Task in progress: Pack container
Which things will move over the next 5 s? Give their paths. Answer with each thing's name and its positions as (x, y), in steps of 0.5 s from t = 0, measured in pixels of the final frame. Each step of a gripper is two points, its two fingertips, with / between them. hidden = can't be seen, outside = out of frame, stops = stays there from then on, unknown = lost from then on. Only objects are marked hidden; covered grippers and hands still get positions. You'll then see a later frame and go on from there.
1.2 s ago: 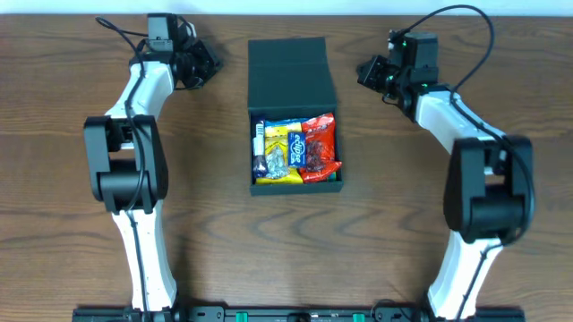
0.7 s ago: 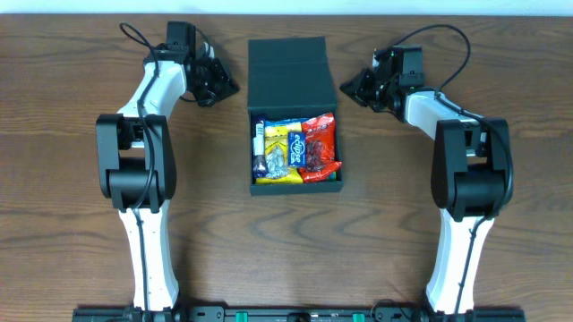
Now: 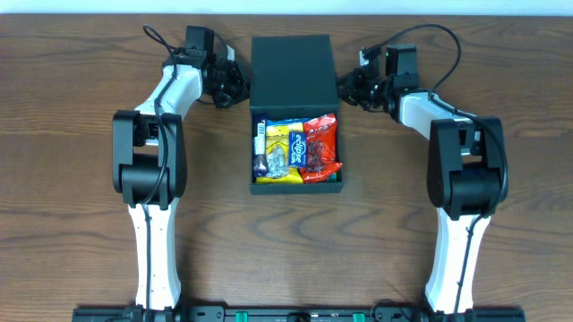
dark green box lid: (293, 72) (291, 58) (293, 61) (295, 98) (296, 148) stops
left gripper: (253, 93)/(253, 90) (250, 70)/(250, 67) (245, 56)/(245, 53) (240, 65)/(240, 63) (235, 84)/(235, 81) (224, 106)/(224, 102) (219, 146)/(218, 142) (230, 156)/(229, 152) (188, 159)/(161, 155) (124, 169)/(59, 168) (149, 201)/(106, 213)
right gripper: (333, 88)/(333, 85) (332, 72)/(332, 69) (334, 67)/(334, 65) (333, 71)/(333, 68) (334, 72)/(334, 69) (359, 79)/(359, 76) (374, 123)/(374, 119) (370, 135)/(370, 131) stops

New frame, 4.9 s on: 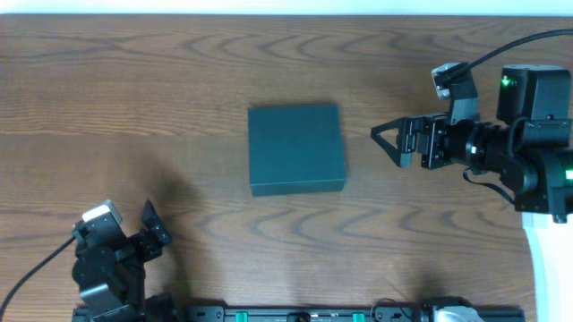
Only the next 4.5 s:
left gripper: (148, 200)/(104, 213) (160, 202)/(117, 216) (171, 200)/(127, 214) stops
right gripper: (371, 135)/(371, 131) (371, 135)/(371, 131) (371, 135)/(371, 131) (371, 135)/(371, 131) (376, 133)/(376, 129) (386, 184)/(439, 175) (376, 223)/(421, 217) (372, 225)/(415, 222) stops

